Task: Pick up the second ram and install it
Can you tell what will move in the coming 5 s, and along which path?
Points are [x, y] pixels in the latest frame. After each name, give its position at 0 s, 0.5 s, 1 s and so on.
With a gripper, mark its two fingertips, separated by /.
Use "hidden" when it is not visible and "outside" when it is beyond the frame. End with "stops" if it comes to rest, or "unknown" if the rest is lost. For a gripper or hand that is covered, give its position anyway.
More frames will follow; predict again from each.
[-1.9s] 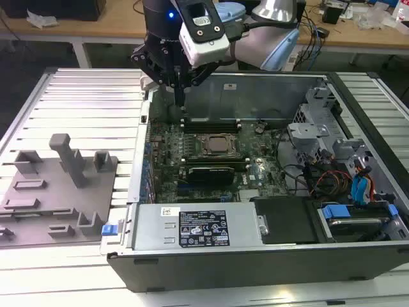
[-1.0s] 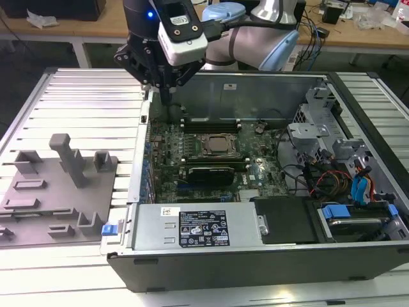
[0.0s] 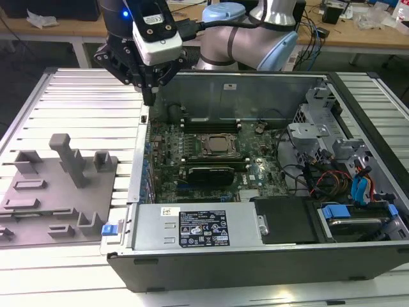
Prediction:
gripper: [149, 103]/[149, 103] [141, 103]/[140, 103] [133, 103]/[132, 103] [127, 103]/[126, 103] [120, 103]/[119, 103] [111, 103]/[111, 103] [102, 104]/[102, 104] [97, 104]/[96, 104] [88, 104]/[88, 104] [82, 104]/[81, 104] [75, 104]/[75, 104]

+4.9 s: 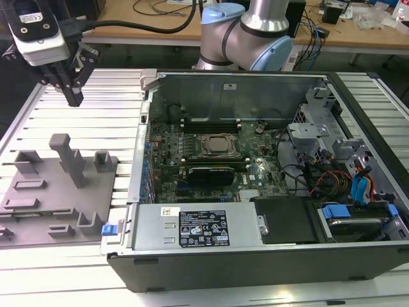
gripper: [77, 104]/[76, 104] [71, 104]/[71, 104] [65, 104]/[65, 104] [58, 105]/[58, 105] [51, 105]/[50, 105] [43, 105]/[43, 105] [36, 106]/[35, 106] [31, 106]/[30, 106] [24, 106]/[24, 106] [18, 106]/[17, 106] [11, 110]/[11, 110]

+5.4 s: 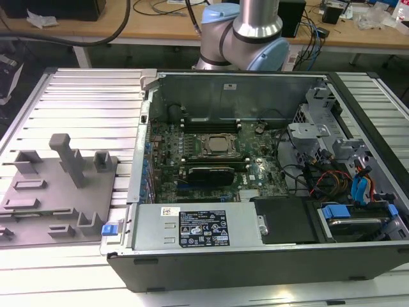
gripper: [7, 116]/[7, 116] [6, 120]/[5, 120] [4, 124]/[3, 123] [2, 128]/[1, 128] outside outside stops

